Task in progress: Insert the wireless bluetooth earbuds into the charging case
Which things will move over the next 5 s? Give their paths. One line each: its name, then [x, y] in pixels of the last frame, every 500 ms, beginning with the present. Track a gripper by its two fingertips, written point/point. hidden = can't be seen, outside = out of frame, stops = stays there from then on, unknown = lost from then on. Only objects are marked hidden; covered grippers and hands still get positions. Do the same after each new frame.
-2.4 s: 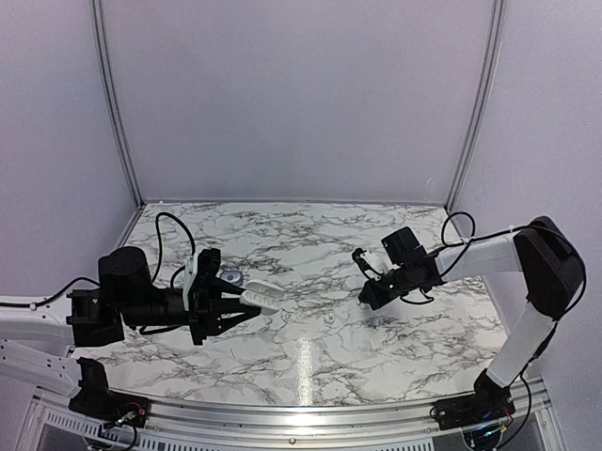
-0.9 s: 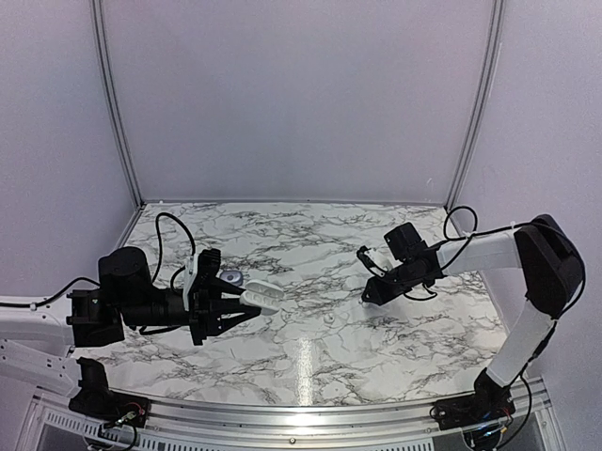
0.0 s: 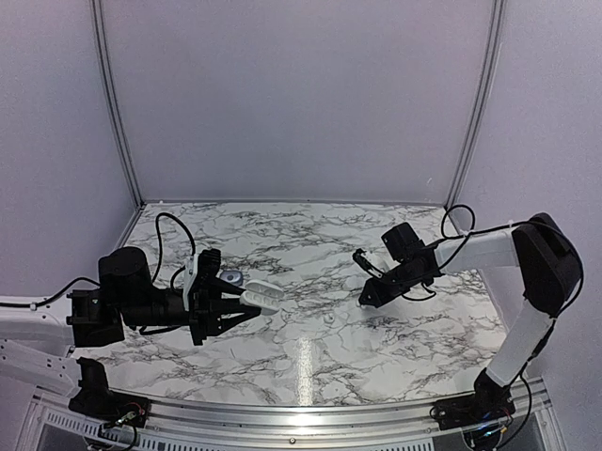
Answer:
white earbud: [361, 303] [359, 304] [356, 291] [333, 264] [294, 255] [260, 289] [252, 293] [249, 296] stops
robot's right gripper: [360, 302]/[362, 301] [359, 302]/[359, 302] [360, 293]/[360, 293] [338, 252]/[338, 252] [298, 255]/[298, 255] [262, 301]/[262, 301] [258, 294]/[258, 294] [255, 296]/[255, 295] [252, 299]/[252, 299] [251, 306]/[252, 294] [256, 296]/[257, 289]

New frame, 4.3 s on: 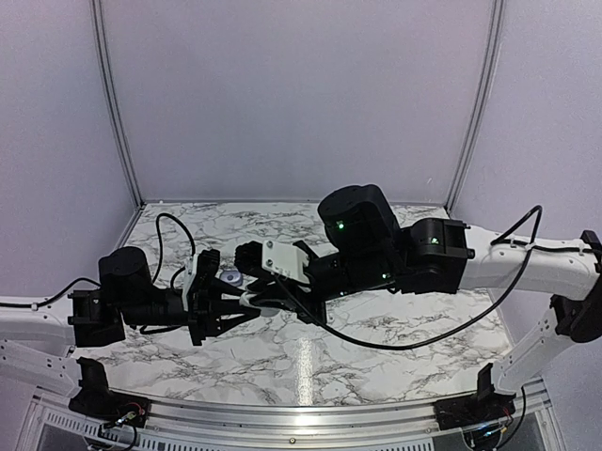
white charging case: [262, 300] [261, 299] [260, 299] [259, 299] [257, 298] [255, 295] [256, 290] stops
robot's left gripper: [256, 301]/[257, 311] [256, 298]/[257, 309] [256, 299]/[257, 309] [254, 297]/[256, 308] [251, 298]/[253, 308] [250, 294]/[252, 304] [250, 291]/[252, 301] stops
robot's right gripper: [252, 303]/[252, 296] [255, 299]/[255, 290] [255, 300]/[255, 298] [254, 298]/[254, 298] [253, 299]/[254, 299] [252, 307]/[254, 295] [278, 267]/[282, 247] [336, 286]/[342, 279] [340, 326]/[345, 322] [339, 322]/[347, 315] [327, 320]/[338, 308]

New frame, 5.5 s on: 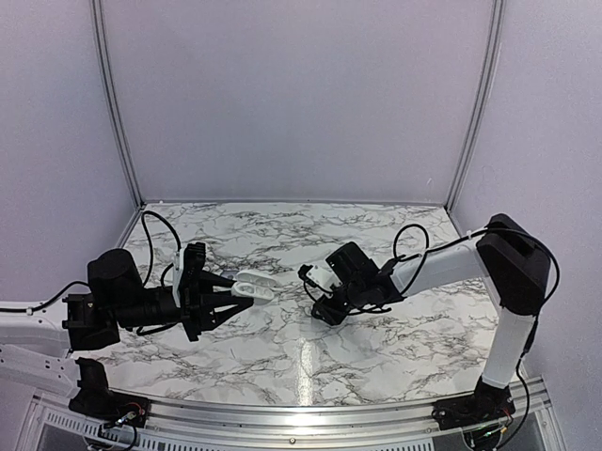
robot's right gripper: [313, 315]/[324, 303] [299, 315]/[306, 304] [297, 317]/[303, 308] [303, 323]/[311, 312] [302, 311]/[310, 301] [301, 320]/[308, 311] [305, 317]/[311, 310] [311, 314]/[316, 309] [315, 309]/[315, 309] [326, 303]/[326, 302] [328, 299]/[332, 296]

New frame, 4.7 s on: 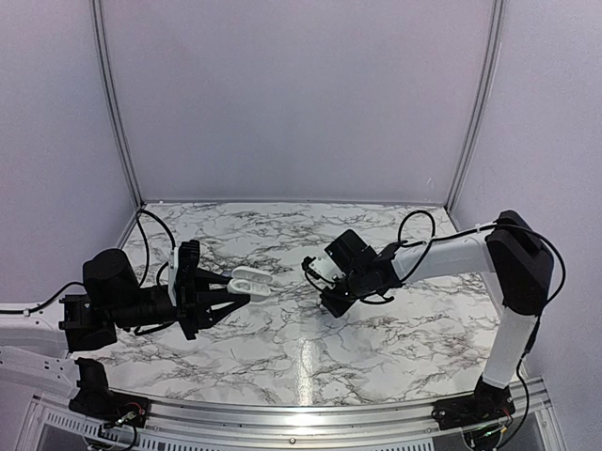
robot's right gripper: [325, 303]/[326, 302] [326, 299]/[331, 296] [322, 303]/[327, 299] [320, 307]/[323, 304] [319, 307]/[323, 304] [320, 307]/[324, 304] [319, 306]/[326, 301] [304, 298]/[312, 292] [303, 302]/[310, 296] [307, 300]/[313, 295] [314, 301]/[319, 297]

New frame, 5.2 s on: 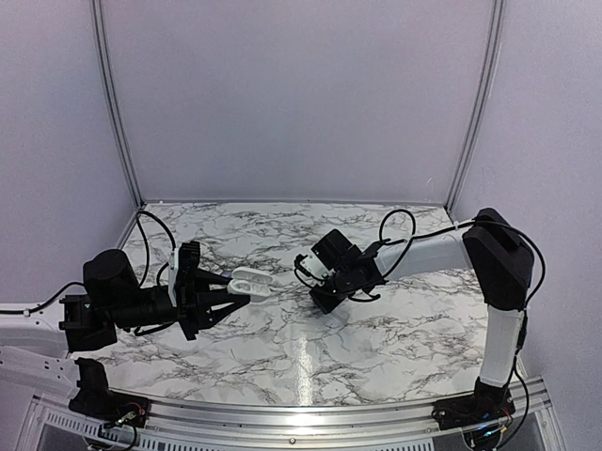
white earbud: hidden hidden hidden hidden hidden hidden [317, 257] [281, 283] [258, 294] stops
robot's right gripper: [318, 300]/[319, 299] [317, 301]/[321, 297] [315, 298]/[319, 294] [314, 296]/[317, 293] [316, 295]/[316, 295] [318, 285]/[318, 285] [320, 247]/[320, 247] [287, 289]/[287, 289] [261, 298]/[261, 298] [262, 300]/[262, 300] [261, 305]/[262, 295]

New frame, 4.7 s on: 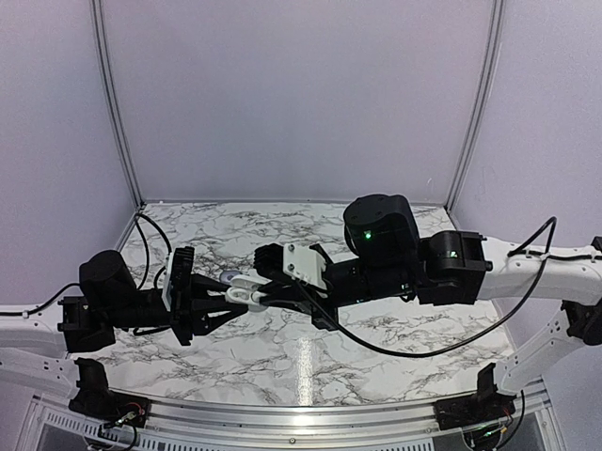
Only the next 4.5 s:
white charging case: [248, 293] [249, 293] [249, 293] [249, 294] [248, 298] [250, 289] [254, 282] [257, 288] stops
robot's left gripper: [244, 295]/[245, 306] [244, 295]/[245, 306] [244, 295]/[245, 306] [244, 294]/[245, 305] [244, 293]/[245, 304] [248, 290]/[251, 299] [240, 276]/[245, 277] [251, 287]/[256, 287] [251, 288]/[263, 287] [234, 265]/[264, 267]
robot's right gripper: [262, 302]/[262, 298] [262, 307]/[263, 294] [262, 306]/[265, 269] [257, 315]/[257, 287] [257, 317]/[257, 293] [273, 299]/[275, 275] [304, 272]/[309, 254] [307, 274]/[313, 256] [310, 279]/[316, 262] [315, 271]/[328, 249]

